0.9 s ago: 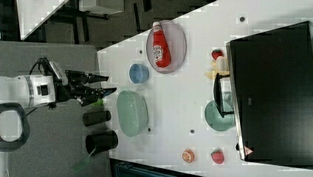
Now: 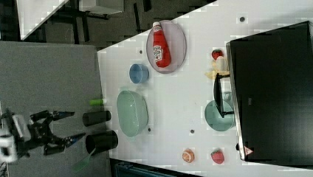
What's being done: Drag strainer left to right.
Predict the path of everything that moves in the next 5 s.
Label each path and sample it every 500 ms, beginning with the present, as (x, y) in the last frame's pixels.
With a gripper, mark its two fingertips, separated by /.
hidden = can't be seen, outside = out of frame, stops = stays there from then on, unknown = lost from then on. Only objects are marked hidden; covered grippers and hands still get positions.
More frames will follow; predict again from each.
green oval strainer: (132, 113) (132, 113) (132, 113) (132, 113) (133, 112) (135, 111) (140, 110) (148, 109) (156, 108) (163, 108) (170, 108)
black robot gripper: (75, 113)/(86, 134) (94, 111)/(101, 130) (112, 108)/(116, 126) (131, 105)/(132, 122) (134, 102)/(135, 119) (136, 98)/(139, 115) (143, 96)/(145, 115) (151, 95)/(153, 115) (160, 95)/(162, 115) (168, 94)/(170, 115) (177, 93)/(178, 114)

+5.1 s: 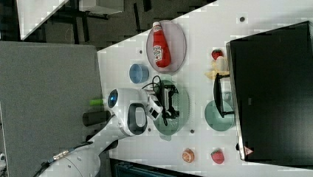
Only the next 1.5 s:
green oval strainer: (171, 107) (182, 107) (185, 107) (187, 106)
black robot gripper: (179, 92)/(179, 114) (189, 92)/(190, 115) (177, 93)/(181, 115) (166, 94)/(173, 116)

